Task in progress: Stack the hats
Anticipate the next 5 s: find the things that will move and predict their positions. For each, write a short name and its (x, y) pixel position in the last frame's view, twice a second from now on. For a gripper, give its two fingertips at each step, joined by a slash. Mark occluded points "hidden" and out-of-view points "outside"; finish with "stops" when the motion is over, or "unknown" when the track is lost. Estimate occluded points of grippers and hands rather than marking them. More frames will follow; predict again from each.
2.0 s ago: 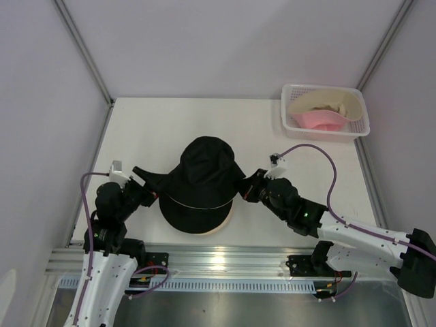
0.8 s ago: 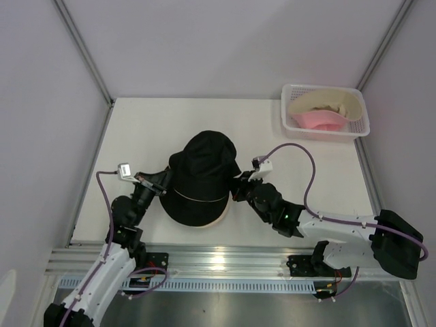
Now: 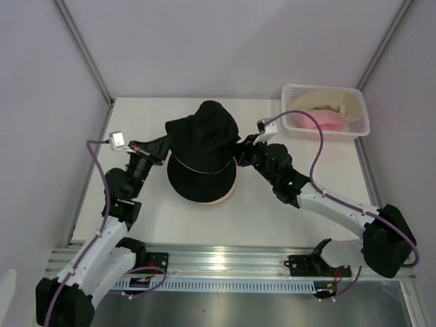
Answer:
black bucket hat: (203, 137) (206, 156) (206, 160) (203, 162) (202, 160) (202, 159) (200, 159) stops
robot's left gripper: (171, 134)/(171, 134) (172, 158)/(172, 158) (171, 166)/(171, 166) (168, 169)/(168, 169) (167, 158)/(167, 158) (167, 158)/(167, 158) (167, 158)/(167, 158) (167, 161)/(167, 161) (160, 161)/(170, 157) (131, 142)/(152, 132) (130, 145)/(153, 136)
robot's right gripper: (230, 145)/(230, 145) (236, 163)/(236, 163) (232, 170)/(232, 170) (235, 169)/(243, 171) (244, 139)/(252, 144) (232, 152)/(237, 158) (232, 159)/(232, 159) (227, 166)/(227, 166) (238, 143)/(251, 148) (323, 86)/(342, 99) (350, 113)/(363, 129)

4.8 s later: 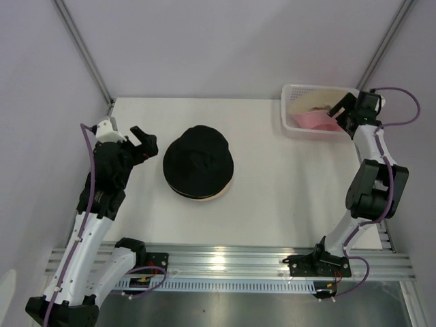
black bucket hat: (198, 161) (198, 161) (198, 161) (198, 161) (198, 161) (198, 161) (197, 162) (194, 164) (188, 168) (187, 170) (187, 172)
black bucket hat: (198, 164) (198, 164) (198, 164) (198, 164) (198, 164) (198, 164) (197, 165) (195, 167) (188, 171) (187, 173) (187, 175)
beige bucket hat: (200, 167) (200, 167) (200, 167) (200, 167) (200, 167) (200, 167) (199, 167) (197, 168) (191, 172) (190, 174) (189, 176)
pink bucket hat with cream lining: (326, 110) (326, 110) (322, 107) (271, 98) (227, 110) (246, 109) (241, 120) (219, 135) (200, 140) (194, 149) (193, 155)
robot's left gripper: (130, 145)/(153, 136) (131, 147)/(153, 138) (127, 147)/(150, 137) (130, 139)/(154, 132) (119, 152)/(144, 145) (122, 153)/(146, 146) (125, 152)/(149, 145) (124, 159)/(145, 148) (141, 172)/(157, 158) (134, 175)/(148, 159) (143, 176)/(152, 159)
robot's right gripper: (332, 113)/(347, 127) (354, 110)/(365, 125) (351, 112)/(351, 112) (295, 58)/(295, 58) (225, 99)/(225, 99) (246, 92)/(246, 92) (230, 101)/(230, 101) (201, 124)/(201, 124) (174, 148)/(174, 148) (175, 173)/(175, 173) (175, 192)/(176, 188)

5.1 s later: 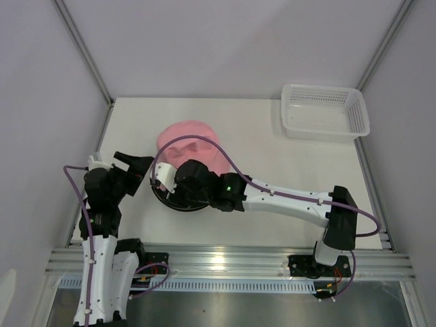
pink bucket hat with cream lining: (193, 156) (191, 159) (191, 159) (191, 159) (190, 158) (190, 159) (190, 159) (188, 159) (188, 159) (188, 164) (186, 167)
robot's left gripper: (143, 175)/(151, 158) (144, 170)/(150, 153) (154, 174)/(155, 158) (156, 169)/(155, 162) (155, 165)/(155, 165) (157, 170)/(157, 170) (157, 170)/(157, 170) (158, 171)/(158, 171) (153, 167)/(153, 167) (151, 170)/(151, 170) (152, 174)/(152, 174)
robot's right gripper: (174, 197)/(178, 186) (196, 146)/(216, 125) (252, 132)/(270, 140) (234, 131)/(244, 144) (226, 138)/(235, 152) (228, 148)/(234, 163) (223, 147)/(227, 160) (217, 150)/(218, 156) (219, 154)/(219, 154) (223, 148)/(223, 148) (217, 155)/(217, 155)

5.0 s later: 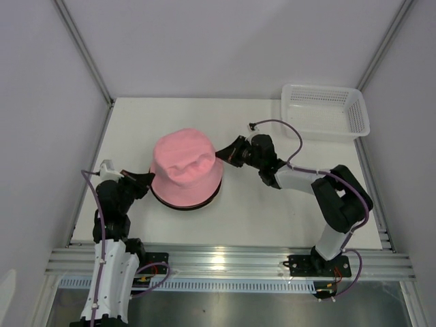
robot's left gripper: (152, 174)/(152, 174) (151, 178)/(151, 178) (150, 180)/(150, 180) (143, 185)/(148, 179) (124, 159)/(137, 146) (142, 156)/(150, 145) (149, 164)/(153, 154) (155, 168)/(157, 162) (155, 170)/(155, 170) (154, 177)/(154, 177) (141, 171)/(146, 162)
robot's right gripper: (216, 154)/(216, 154) (211, 155)/(211, 155) (207, 159)/(207, 159) (213, 164)/(222, 165) (239, 131)/(258, 134) (218, 141)/(232, 143) (199, 146)/(212, 148) (191, 141)/(204, 142) (200, 134)/(214, 136) (232, 136)/(247, 140) (219, 149)/(231, 152)

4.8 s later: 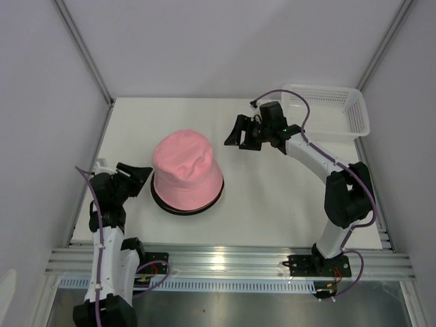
black bucket hat: (187, 176) (187, 176) (187, 176) (188, 177) (189, 178) (189, 178) (189, 178) (189, 178) (188, 179) (183, 180) (178, 180)
black bucket hat: (187, 178) (187, 178) (187, 179) (188, 180) (189, 181) (189, 181) (189, 181) (189, 181) (188, 183) (183, 184) (178, 183)
beige bucket hat: (187, 179) (187, 179) (187, 180) (188, 181) (189, 181) (189, 181) (189, 181) (189, 181) (188, 183) (182, 185) (177, 185)
pink bucket hat with cream lining: (187, 170) (187, 170) (187, 170) (188, 171) (189, 172) (189, 172) (189, 172) (189, 172) (188, 173) (182, 174) (176, 174)
robot's left gripper: (146, 177)/(150, 168) (145, 166)/(149, 159) (154, 173)/(156, 167) (156, 175)/(158, 171) (153, 176)/(156, 170) (152, 169)/(154, 161) (153, 161)/(155, 155) (165, 153)/(166, 150) (161, 159)/(161, 159) (146, 173)/(146, 173) (141, 178)/(141, 178)
robot's right gripper: (225, 144)/(239, 147) (215, 154)/(227, 155) (209, 144)/(217, 145) (202, 147)/(210, 148) (197, 144)/(202, 144) (200, 136)/(203, 136) (228, 122)/(237, 123) (239, 132)/(248, 134) (238, 150)/(247, 152) (225, 152)/(234, 154) (216, 165)/(225, 168)

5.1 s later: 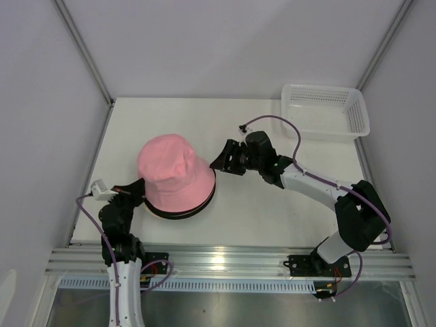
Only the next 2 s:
robot's left gripper: (142, 179)/(142, 179) (143, 180)/(143, 180) (141, 183)/(141, 183) (143, 185)/(144, 184) (118, 191)/(130, 173)
robot's right gripper: (211, 166)/(220, 168) (211, 173)/(212, 174) (212, 181)/(212, 181) (218, 188)/(218, 188) (229, 144)/(249, 145)

